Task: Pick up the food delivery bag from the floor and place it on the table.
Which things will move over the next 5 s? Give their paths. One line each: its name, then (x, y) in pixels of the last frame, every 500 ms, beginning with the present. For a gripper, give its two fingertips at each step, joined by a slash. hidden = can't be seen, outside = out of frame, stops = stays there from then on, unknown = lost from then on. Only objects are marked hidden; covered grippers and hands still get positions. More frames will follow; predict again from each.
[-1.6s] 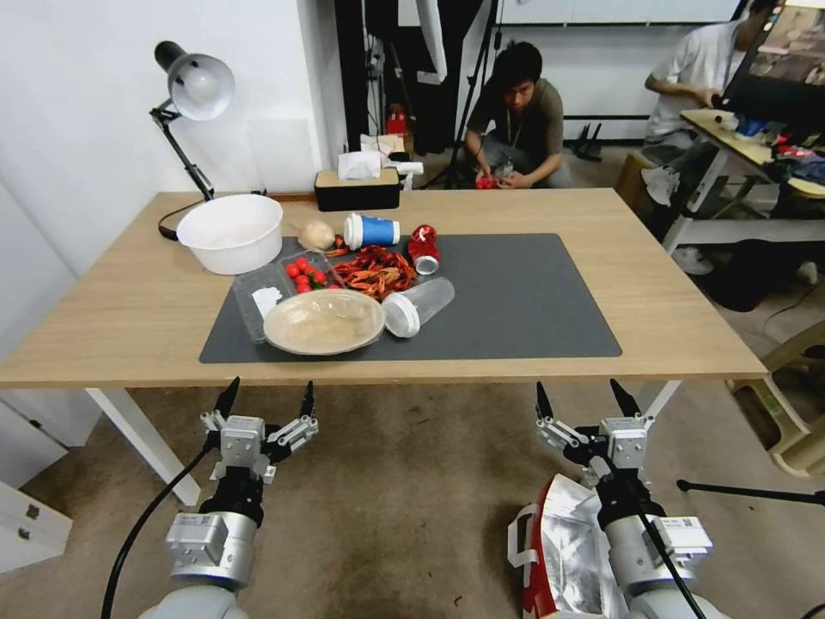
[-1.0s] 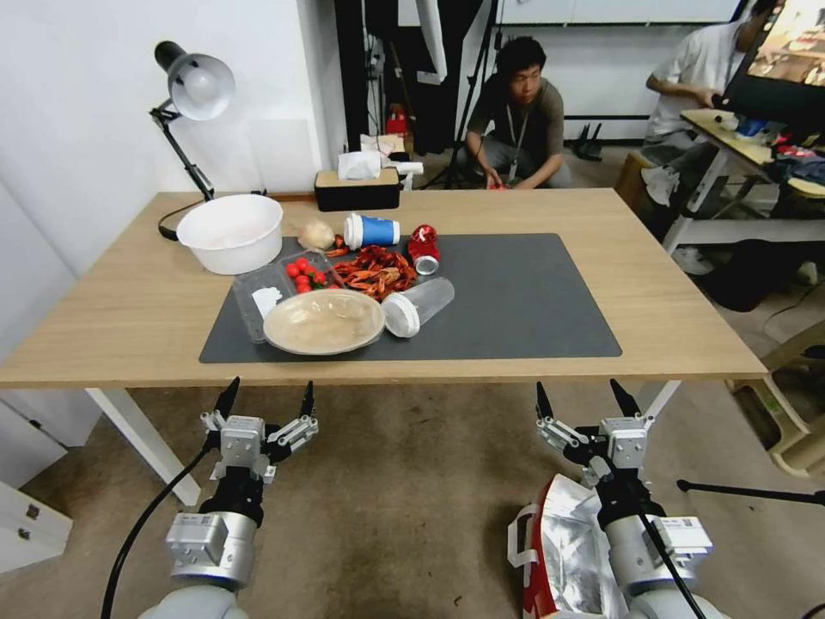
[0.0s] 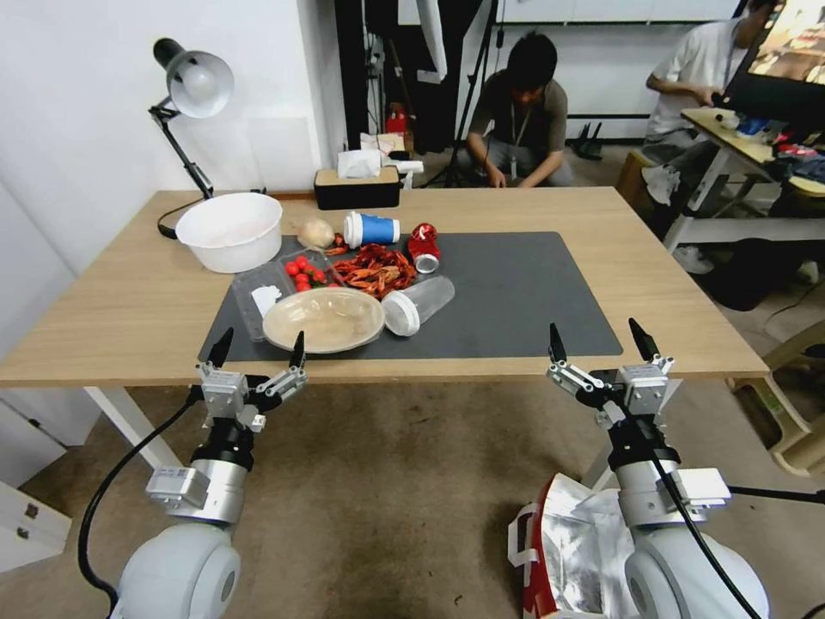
red and white delivery bag: (593, 562) (596, 558) (598, 555) (601, 551) (605, 547) (607, 543) (610, 540) (614, 536) (616, 533) (620, 529) (624, 525)
robot's left gripper: (234, 330)/(301, 334) (236, 338)/(304, 342) (243, 343)/(310, 347) (243, 346)/(310, 349) stops
robot's right gripper: (628, 321)/(553, 326) (630, 326)/(555, 329) (631, 327)/(556, 329) (634, 329)/(560, 330) (634, 332)/(560, 332) (629, 338)/(556, 339) stops

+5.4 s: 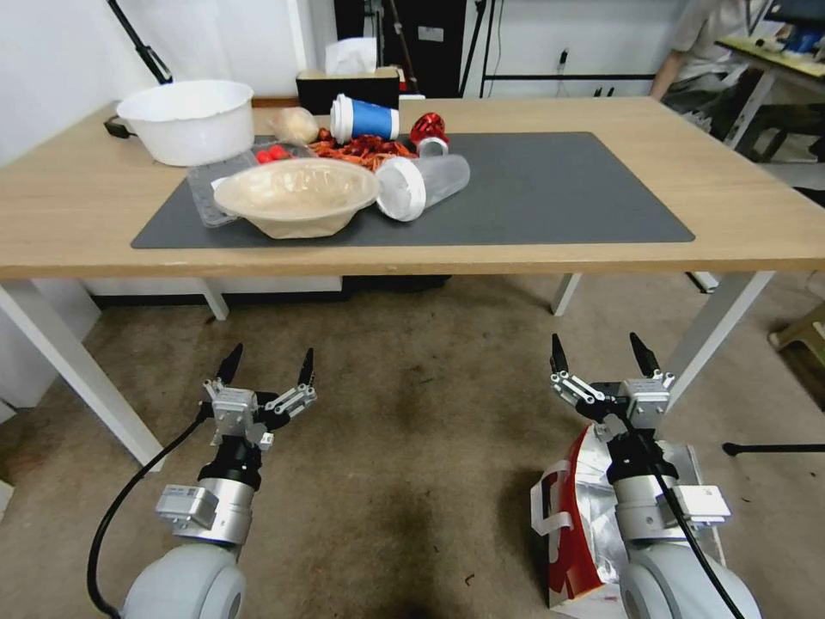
red and white delivery bag: (628, 522) (632, 520) (637, 518) (641, 517) (647, 516) (654, 516) (660, 515) stops
robot's left gripper: (243, 346)/(310, 351) (244, 346)/(312, 352) (239, 340)/(309, 346) (242, 343)/(313, 349) (244, 343)/(315, 351) (245, 342)/(316, 351) (248, 344)/(318, 353) (238, 340)/(309, 346) (234, 353)/(304, 356) (235, 361)/(303, 363) (234, 362)/(303, 363)
robot's right gripper: (630, 335)/(555, 336) (637, 332)/(561, 333) (644, 327)/(565, 331) (646, 327)/(566, 330) (649, 325)/(569, 328) (649, 326)/(569, 329) (650, 328)/(570, 331) (677, 329)/(594, 334) (767, 357)/(680, 363) (805, 381)/(718, 383) (793, 411)/(715, 407)

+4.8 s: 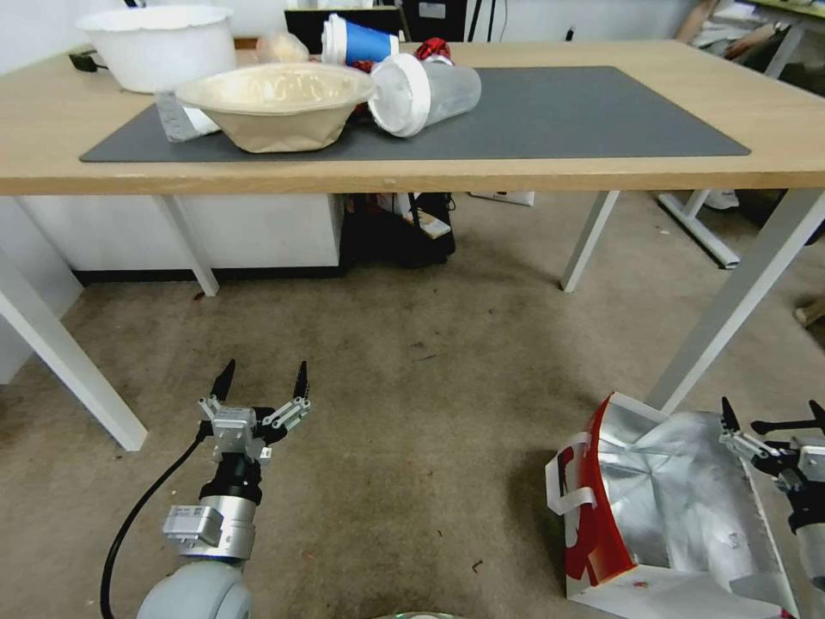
red and white delivery bag: (661, 516) (661, 516) (661, 516) (661, 516) (660, 513) (646, 502) (601, 477) (564, 464) (560, 453) (537, 462) (536, 486)
robot's left gripper: (236, 362)/(304, 364) (231, 361)/(300, 361) (226, 361)/(297, 360) (224, 359)/(295, 357) (225, 359)/(296, 358) (233, 359)/(302, 360) (231, 350)/(300, 354) (224, 347)/(293, 350) (220, 346)/(290, 348) stops
robot's right gripper: (805, 402)/(722, 399) (781, 416)/(708, 411) (755, 431)/(694, 426) (726, 437)/(702, 435) (716, 435)/(715, 435) (699, 418)/(699, 418) (649, 371)/(649, 371) (591, 322)/(590, 322) (585, 303)/(585, 303) (585, 308)/(585, 308) (592, 347)/(592, 347)

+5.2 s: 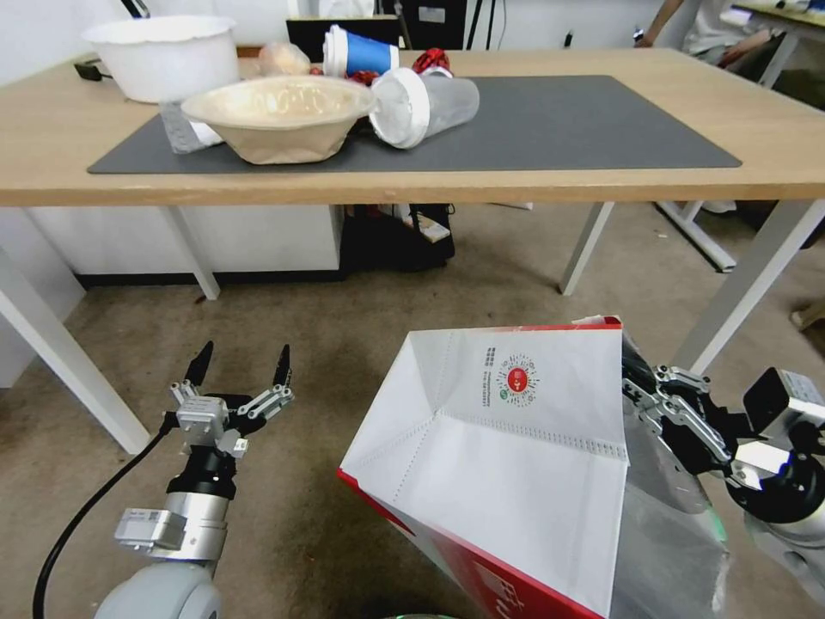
robot's right gripper: (593, 349)/(593, 350) (609, 357)/(609, 357) (617, 349)/(617, 349) (624, 350)/(624, 350) (625, 351)/(625, 352) (628, 350)/(628, 351) (633, 348)/(633, 349) (629, 351)/(629, 351) (627, 356)/(627, 357) stops

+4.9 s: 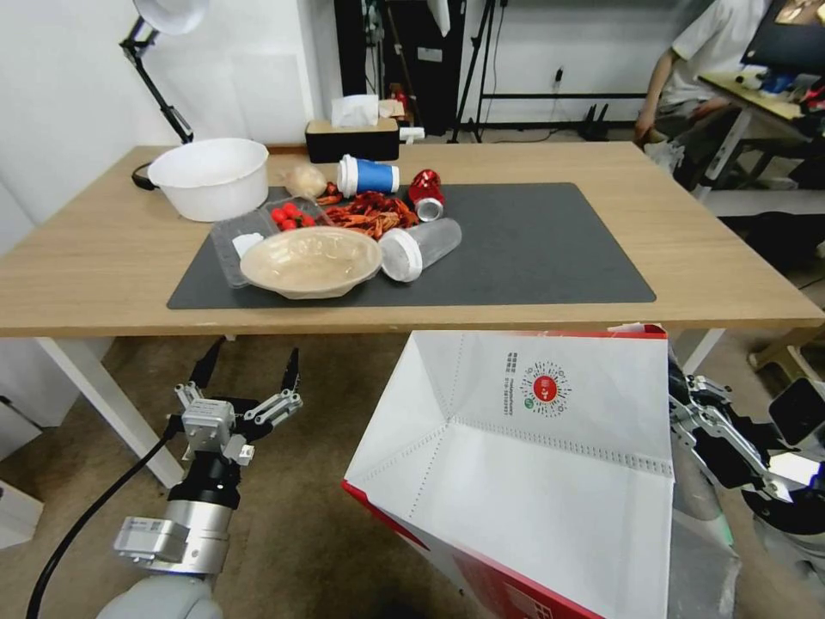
red and white delivery bag: (548, 504) (550, 504) (549, 503) (548, 503) (550, 486) (557, 444) (563, 402) (567, 322) (593, 248) (614, 215) (615, 212)
robot's left gripper: (220, 346)/(295, 351) (221, 348)/(295, 353) (223, 350)/(297, 355) (221, 351)/(295, 356) (223, 348)/(297, 353) (219, 351)/(295, 356) (225, 348)/(299, 354) (224, 350)/(299, 355) (231, 353)/(306, 360) (234, 355)/(309, 361) (236, 357)/(311, 364)
robot's right gripper: (626, 357)/(626, 358) (628, 357)/(628, 357) (624, 358)/(624, 358) (623, 358)/(623, 358) (622, 359)/(622, 359) (628, 335)/(628, 335) (685, 241)/(685, 241) (711, 129)/(711, 129) (750, 57)/(750, 57) (753, 48)/(753, 48) (734, 90)/(734, 90)

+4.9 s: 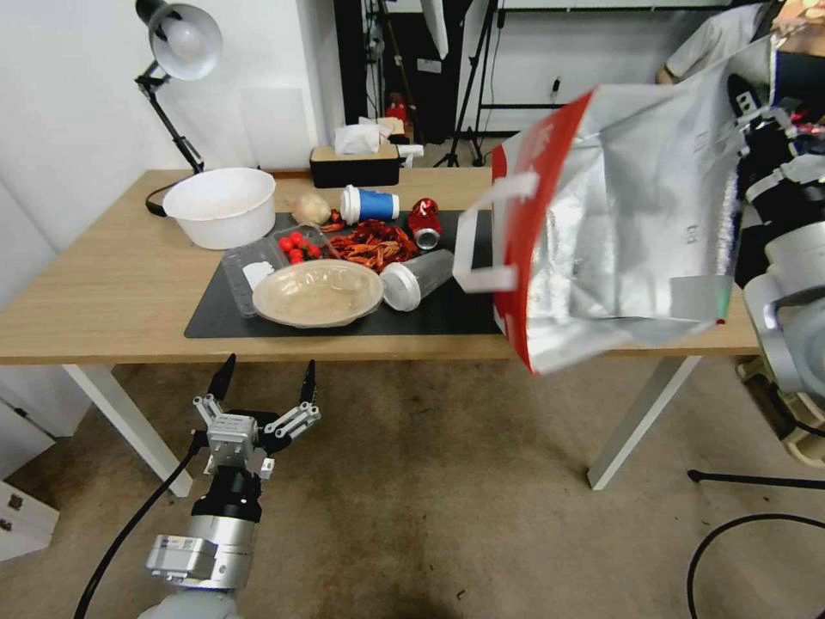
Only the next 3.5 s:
red and white delivery bag: (616, 213) (608, 206) (591, 192) (566, 196) stops
robot's left gripper: (236, 357)/(312, 363) (237, 358)/(312, 365) (238, 358)/(313, 365) (238, 356)/(313, 363) (233, 351)/(308, 358) (237, 359)/(309, 366) (241, 369)/(309, 374) (241, 376)/(308, 381)
robot's right gripper: (739, 81)/(739, 81) (723, 101)/(723, 101) (725, 104)/(712, 83) (745, 110)/(718, 76) (745, 149)/(688, 141) (694, 244)/(622, 249) (644, 337)/(581, 338) (617, 358)/(558, 362)

